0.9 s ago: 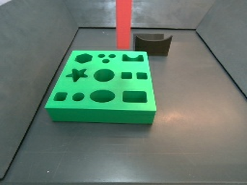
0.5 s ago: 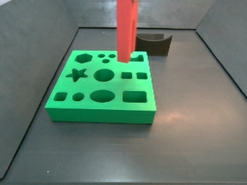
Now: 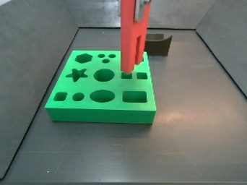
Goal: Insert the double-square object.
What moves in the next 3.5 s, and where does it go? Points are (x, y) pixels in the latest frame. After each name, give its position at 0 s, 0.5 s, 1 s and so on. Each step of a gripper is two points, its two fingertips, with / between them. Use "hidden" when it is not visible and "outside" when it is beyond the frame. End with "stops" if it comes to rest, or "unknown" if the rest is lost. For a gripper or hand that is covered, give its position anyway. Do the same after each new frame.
red double-square peg: (134, 30) (135, 34) (137, 36) (136, 39) (136, 42) (136, 46) (137, 54) (137, 61)
robot gripper: (139, 21)/(120, 16) (135, 27)/(122, 22) (133, 30)/(126, 24) (129, 33)/(128, 26) (128, 35)/(128, 29) (128, 40)/(128, 33) (129, 48)/(129, 42) (130, 57)/(130, 50)

